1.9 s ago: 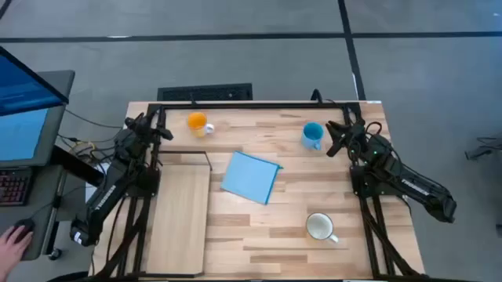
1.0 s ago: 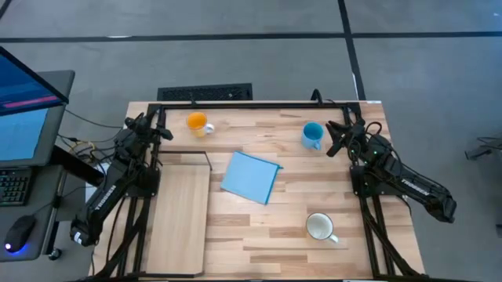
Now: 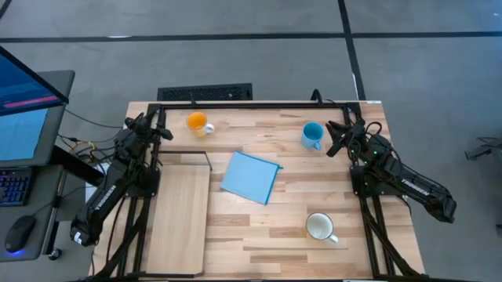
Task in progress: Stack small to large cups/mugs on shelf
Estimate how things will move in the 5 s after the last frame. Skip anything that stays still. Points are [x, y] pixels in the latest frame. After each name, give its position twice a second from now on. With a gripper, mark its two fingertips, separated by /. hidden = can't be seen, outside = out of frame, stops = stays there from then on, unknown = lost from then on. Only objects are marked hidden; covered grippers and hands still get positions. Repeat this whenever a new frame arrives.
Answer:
robot's right gripper: [326, 124]/[329, 121] [326, 124]/[329, 121] [326, 124]/[329, 121] [326, 124]/[329, 121] [326, 124]/[329, 121] [339, 111]/[342, 109] [346, 108]/[348, 105] [342, 110]/[346, 106] [342, 110]/[347, 105] [340, 108]/[346, 102] [330, 100]/[337, 92]

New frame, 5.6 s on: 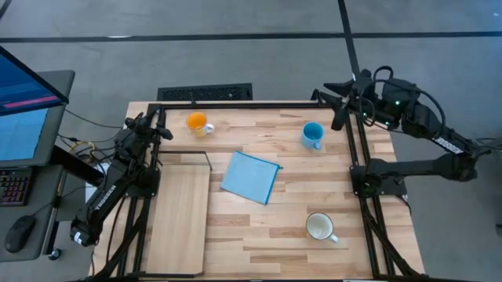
robot's right gripper: [319, 92]/[324, 84] [304, 92]/[309, 84] [291, 94]/[296, 87] [296, 118]/[301, 112] [319, 135]/[325, 130] [323, 141]/[329, 137] [326, 152]/[332, 149] [322, 152]/[329, 150] [321, 148]/[329, 145] [319, 151]/[326, 148] [315, 146]/[321, 144]

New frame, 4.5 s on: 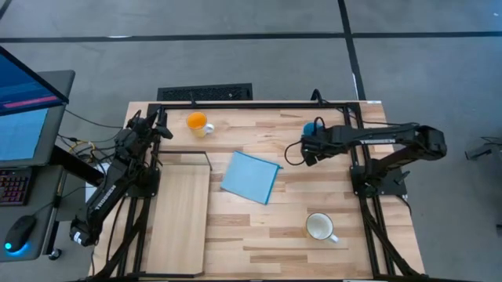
blue mug: [312, 136] [312, 136] [312, 136] [312, 136] [311, 136] [303, 132] [284, 128] [259, 139] [229, 156] [210, 170] [198, 176]
robot's right gripper: [319, 151]/[326, 148] [315, 146]/[321, 144] [313, 146]/[319, 144] [313, 146]/[317, 145] [314, 146]/[317, 145] [306, 141]/[309, 140] [290, 139]/[292, 138] [268, 150]/[270, 147] [241, 164]/[242, 161] [223, 175]/[223, 172] [212, 181]/[212, 178]

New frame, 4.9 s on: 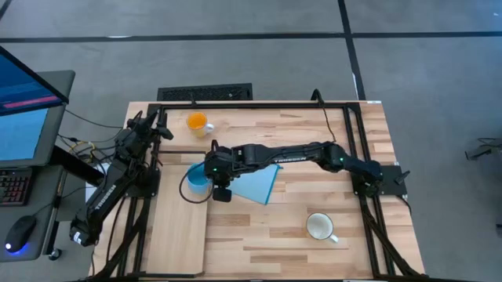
robot's right gripper: [213, 180]/[214, 177] [212, 174]/[212, 171] [212, 174]/[212, 171] [212, 178]/[212, 175] [211, 178]/[212, 175] [211, 179]/[212, 174] [217, 169]/[218, 163] [214, 169]/[215, 163] [212, 165]/[213, 159] [209, 174]/[210, 168] [212, 174]/[213, 168]

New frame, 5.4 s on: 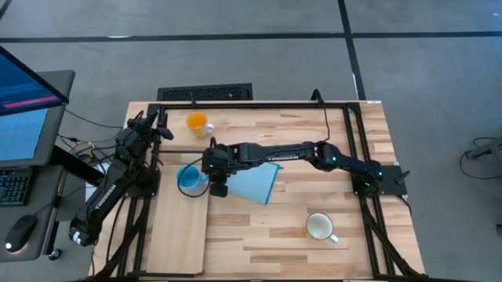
robot's right gripper: [211, 178]/[212, 172] [210, 178]/[210, 172] [207, 179]/[207, 173] [203, 179]/[204, 173] [200, 174]/[201, 168] [197, 160]/[199, 154] [193, 145]/[195, 139] [211, 118]/[213, 114] [211, 123]/[212, 118] stops

